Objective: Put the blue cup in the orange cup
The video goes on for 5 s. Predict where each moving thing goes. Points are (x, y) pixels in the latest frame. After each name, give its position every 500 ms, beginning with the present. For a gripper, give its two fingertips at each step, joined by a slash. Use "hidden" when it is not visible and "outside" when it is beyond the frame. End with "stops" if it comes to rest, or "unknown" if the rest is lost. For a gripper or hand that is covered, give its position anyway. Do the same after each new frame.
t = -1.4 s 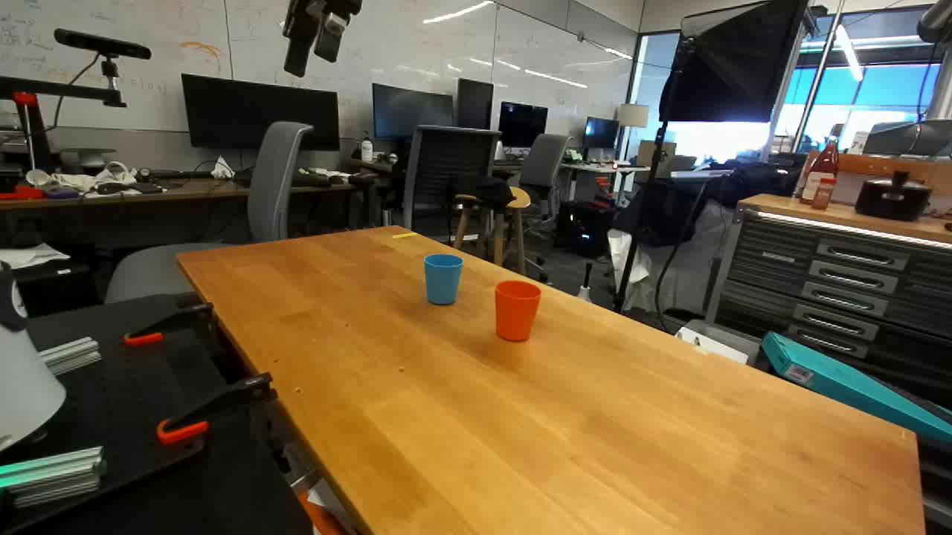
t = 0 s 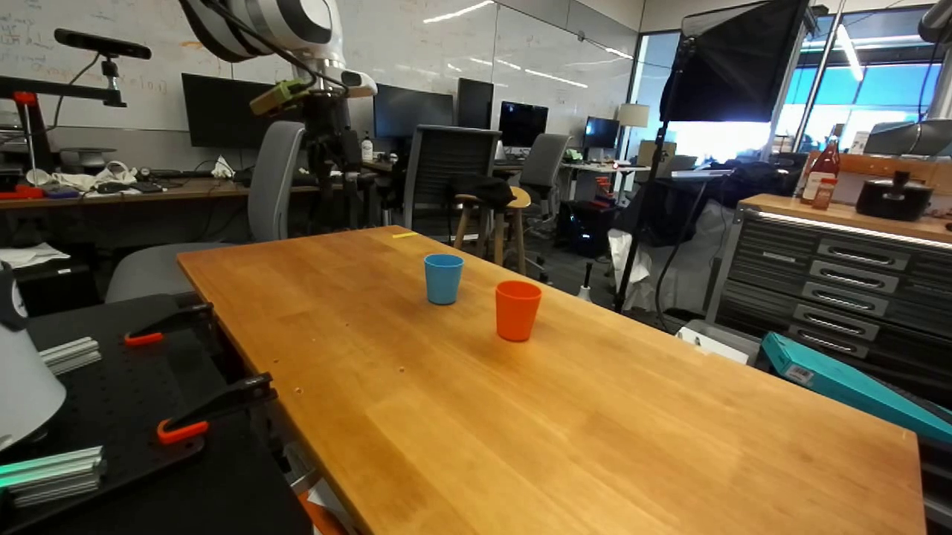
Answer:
blue cup: (443, 279) (443, 279) (443, 279) (443, 279) (443, 279) (443, 277) (450, 253) (475, 223) (510, 216) (522, 236) (519, 256)
gripper: (352, 196)/(329, 198) (417, 227)/(395, 228) (436, 244)/(415, 246) (451, 258)/(430, 260) (446, 275)/(434, 276) (441, 278)/(440, 278) (438, 266)/(437, 266) (466, 225)/(465, 226) (508, 224)/(507, 224) (522, 245)/(521, 246) (515, 267)/(513, 268)

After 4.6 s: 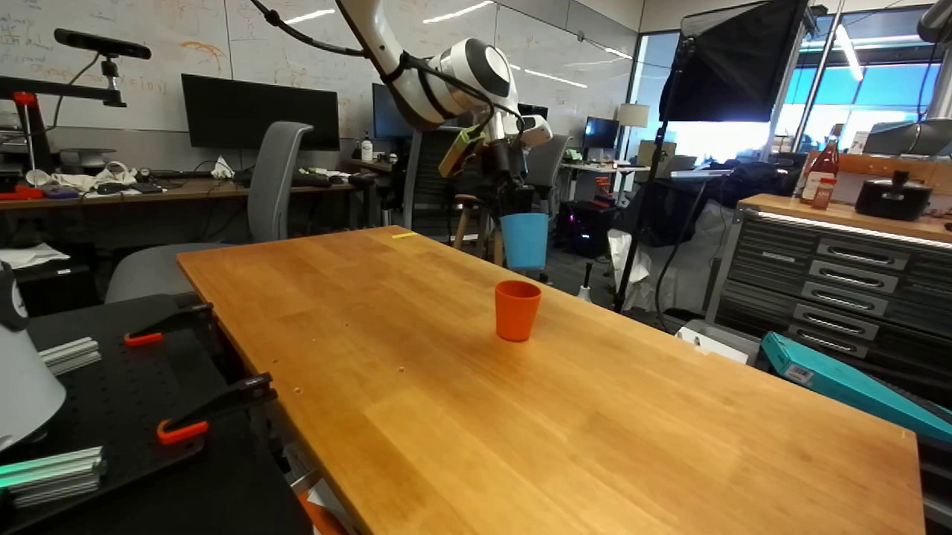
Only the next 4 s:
blue cup: (524, 241) (518, 260) (516, 271) (511, 275) (493, 279) (505, 286) (517, 299) stops
orange cup: (516, 311) (516, 311) (515, 311) (512, 309) (497, 301) (505, 305) (516, 309) stops
gripper: (521, 250)/(520, 251) (514, 270)/(512, 271) (512, 281)/(511, 281) (508, 279)/(507, 280) (484, 281)/(482, 281) (501, 280)/(499, 279) (517, 275)/(515, 274) (523, 270)/(514, 269) (525, 252)/(506, 250)

